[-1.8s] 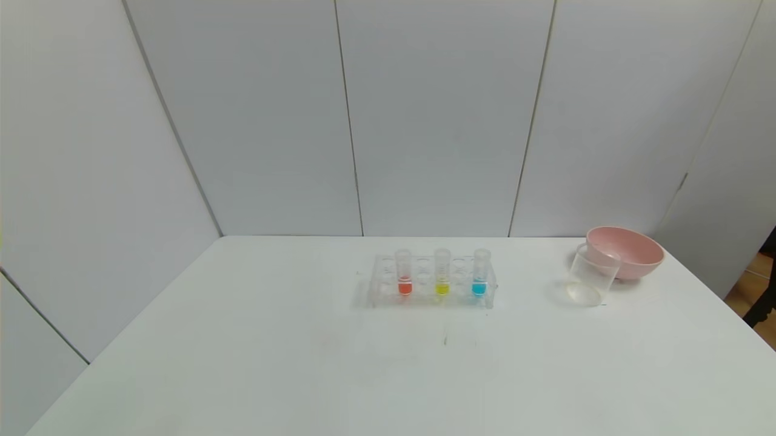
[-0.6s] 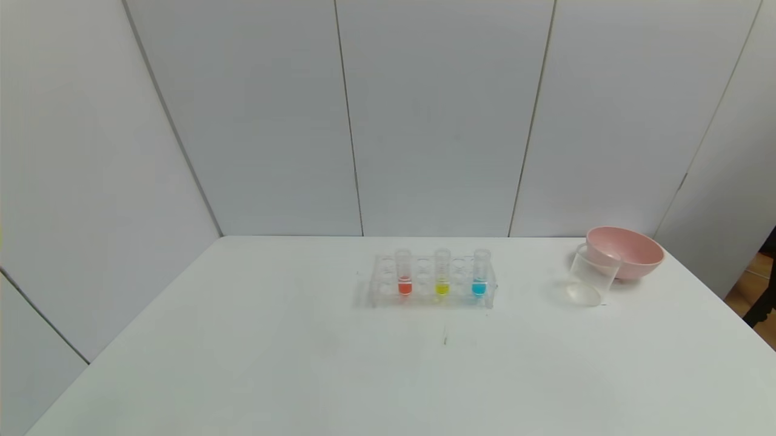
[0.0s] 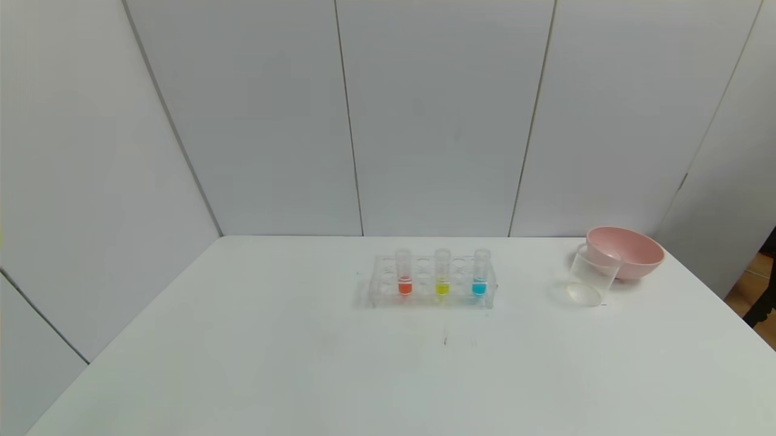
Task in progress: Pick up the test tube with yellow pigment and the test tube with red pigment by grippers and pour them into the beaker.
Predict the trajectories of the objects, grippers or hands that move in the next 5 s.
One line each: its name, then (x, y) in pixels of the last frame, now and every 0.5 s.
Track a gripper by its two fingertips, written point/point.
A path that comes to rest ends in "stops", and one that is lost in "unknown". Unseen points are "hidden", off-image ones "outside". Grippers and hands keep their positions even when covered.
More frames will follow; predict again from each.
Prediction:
robot's right gripper: outside (714, 223)/outside (591, 249)/(668, 229) (473, 286)/(547, 256) (396, 311)/(466, 281) (358, 305)/(422, 280) (362, 300)/(419, 283) (372, 286)/(426, 274) (377, 280)/(428, 270) (380, 274)/(429, 265) (382, 267)/(430, 259)

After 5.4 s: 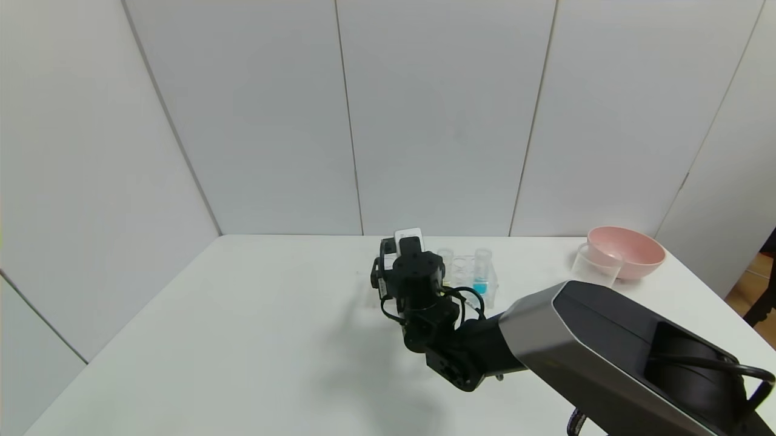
test tube with red pigment: hidden hidden hidden hidden hidden hidden hidden hidden hidden (525, 181) (567, 175)
robot's right gripper: (384, 259)/(431, 253) (387, 261)/(433, 255) (398, 259)/(421, 256) (403, 258)/(416, 257) (402, 252)/(416, 250) (404, 233)/(418, 232) (408, 213)/(422, 212) (428, 187)/(444, 186) (477, 174)/(492, 174) (525, 164)/(540, 164) (564, 161)/(580, 161)

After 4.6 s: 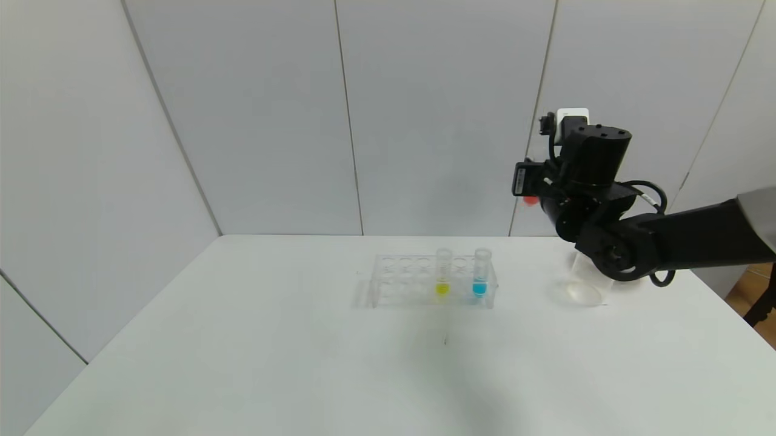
test tube with red pigment: (535, 178) (575, 174) (610, 168) (626, 176) (641, 184) (639, 192) (642, 203) (651, 216) (665, 233) (660, 237) (652, 240)
robot's right gripper: (534, 162)/(550, 163) (567, 165)/(583, 165) (602, 155)/(618, 153) (622, 159)/(637, 154) (620, 181)/(633, 173) (617, 187)/(629, 178) (620, 200)/(630, 192) (628, 215)/(637, 205) (637, 235)/(643, 224) (635, 243)/(640, 231) (628, 246)/(633, 234)

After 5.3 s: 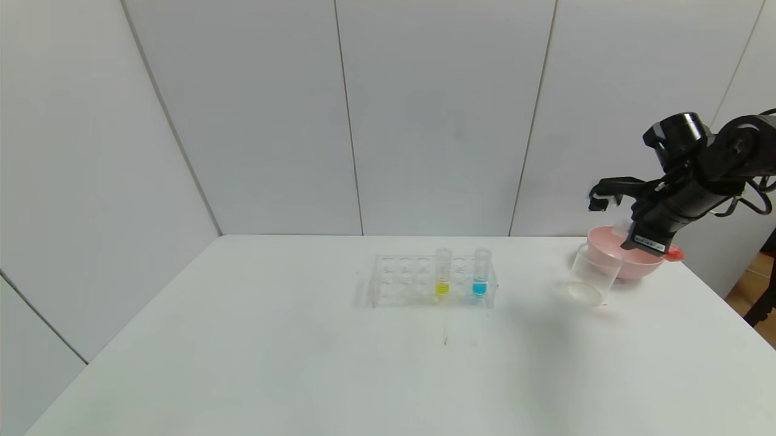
test tube with red pigment: (647, 241) (648, 241) (649, 241) (651, 241) (653, 240) (656, 240) (660, 239) (664, 237) (663, 236) (651, 236) (638, 225)
robot's right gripper: (626, 247)/(631, 235) (627, 247)/(632, 234) (628, 247)/(632, 234) (634, 246)/(637, 233) (634, 248)/(637, 234) (636, 248)/(638, 235) (640, 247)/(641, 233) (643, 246)/(643, 231) (641, 244)/(642, 229) (632, 245)/(633, 231) (614, 238)/(619, 226)

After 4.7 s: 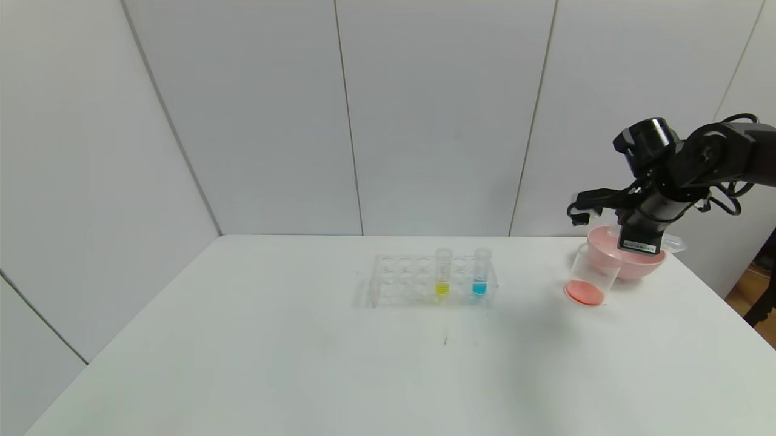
test tube with red pigment: (645, 236) (635, 219) (640, 205) (648, 192) (648, 196) (641, 215) (634, 232) (629, 241) (619, 245) (612, 248) (611, 248)
robot's right gripper: (624, 244)/(627, 231) (610, 223)/(617, 212) (623, 180)/(636, 173) (633, 170)/(648, 167) (638, 188)/(652, 187) (629, 206)/(643, 206) (622, 226)/(635, 226) (618, 235)/(631, 235) (613, 234)/(636, 235) (606, 228)/(643, 229) (606, 212)/(649, 212)

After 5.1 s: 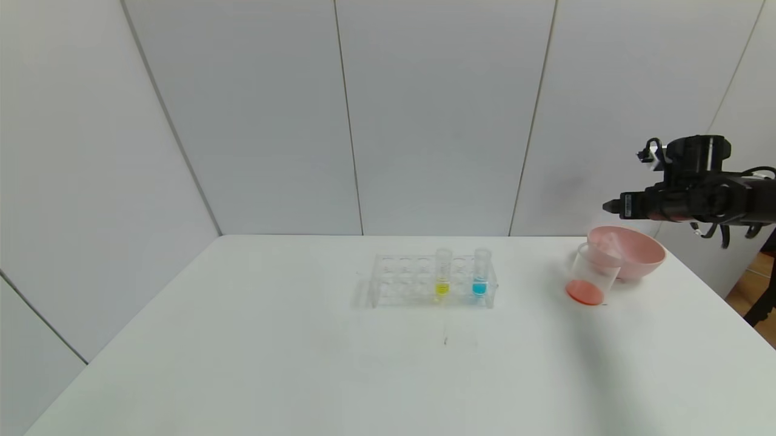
robot's right gripper: (605, 206)/(649, 206) (600, 178)/(650, 177) (597, 160)/(653, 163) (580, 185)/(639, 185) (532, 227)/(596, 219) (479, 255)/(538, 244) (446, 275)/(500, 263) (433, 279)/(485, 268) (425, 281)/(476, 271) (425, 276)/(473, 267) (424, 274)/(471, 266)

